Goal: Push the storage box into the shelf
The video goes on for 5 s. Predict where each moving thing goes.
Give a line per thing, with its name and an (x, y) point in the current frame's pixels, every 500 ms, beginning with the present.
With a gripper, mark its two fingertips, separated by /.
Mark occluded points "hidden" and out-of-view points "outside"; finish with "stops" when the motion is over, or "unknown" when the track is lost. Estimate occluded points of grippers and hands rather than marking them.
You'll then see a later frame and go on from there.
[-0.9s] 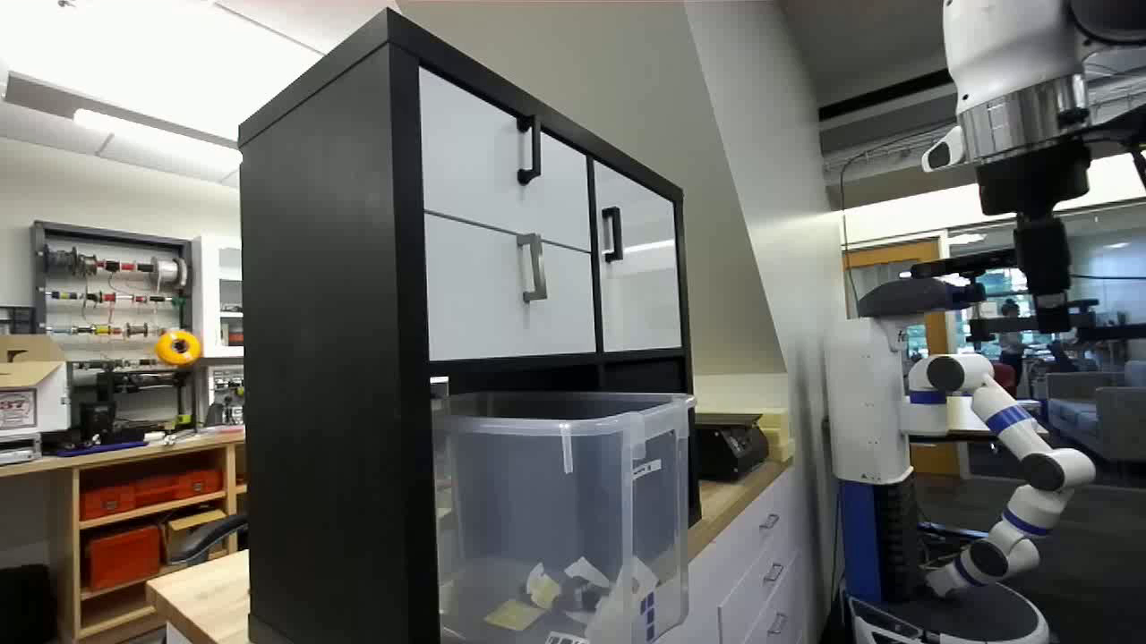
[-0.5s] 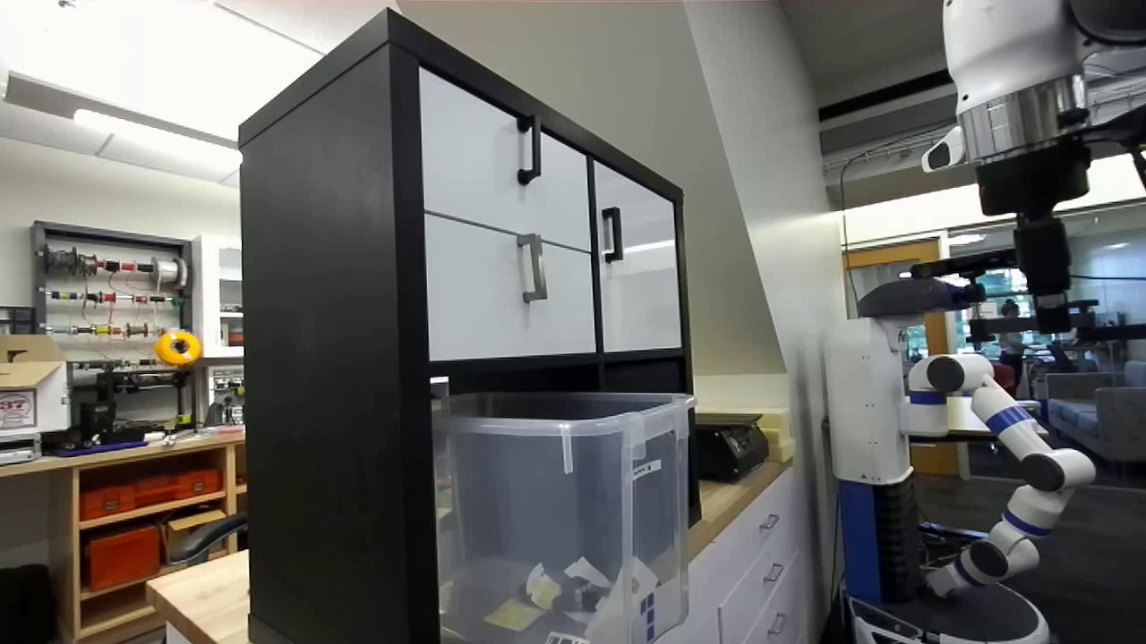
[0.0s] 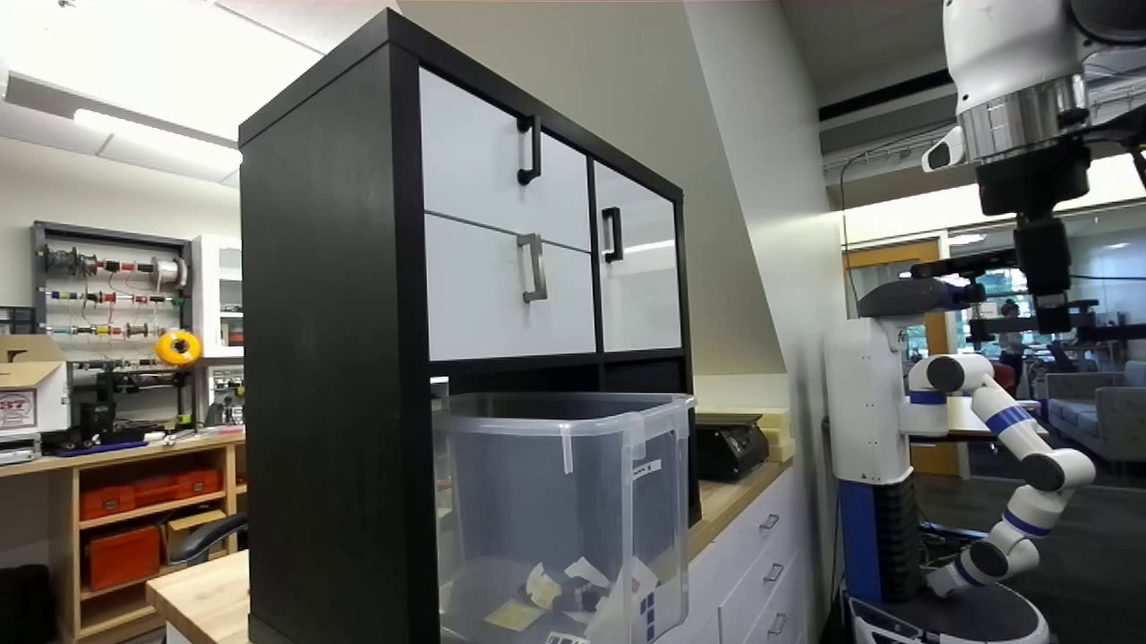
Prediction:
gripper: (1045, 309)/(1051, 330) (1045, 309)/(1051, 330) (1036, 310)/(1041, 331) (1005, 336)/(1002, 358) (954, 372)/(946, 393) (901, 403)/(890, 425) (860, 430)/(849, 456) (848, 441)/(836, 469) (847, 440)/(835, 469) (818, 453)/(799, 479) (776, 489)/(752, 515)

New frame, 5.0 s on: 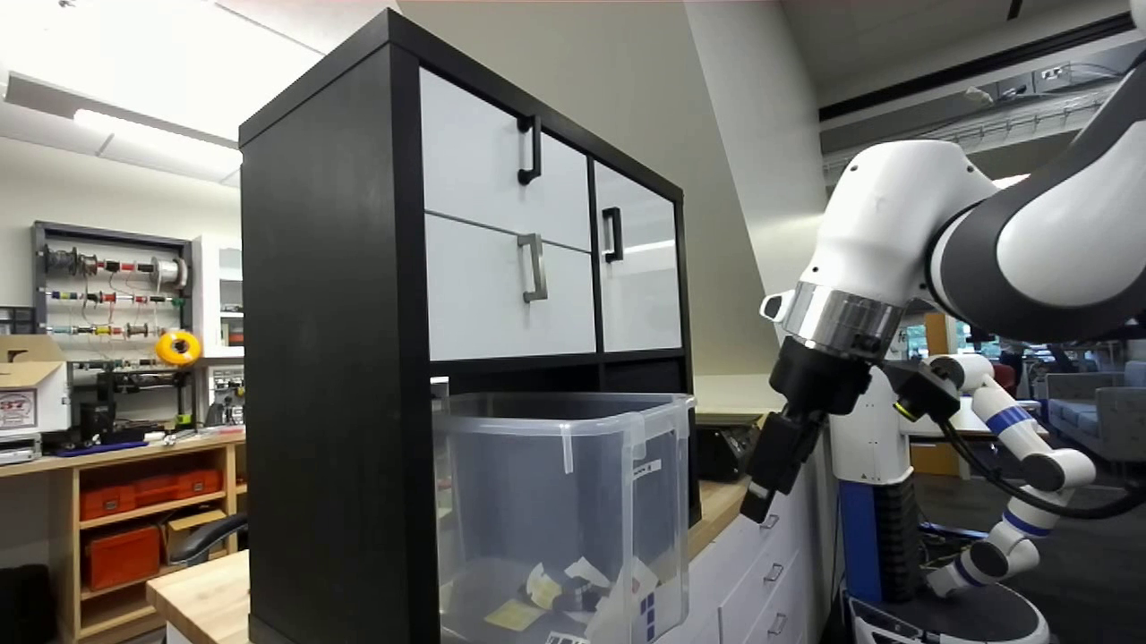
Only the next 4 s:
clear plastic storage box: (544, 526) (544, 526) (544, 526) (540, 526) (522, 525) (499, 523) (479, 521) stops
gripper: (776, 489)/(752, 515) (735, 481)/(708, 506) (705, 479)/(674, 504) (673, 479)/(639, 504) (646, 481)/(608, 504) (614, 480)/(574, 502) (588, 477)/(545, 499) (581, 477)/(538, 498) (599, 492)/(555, 513)

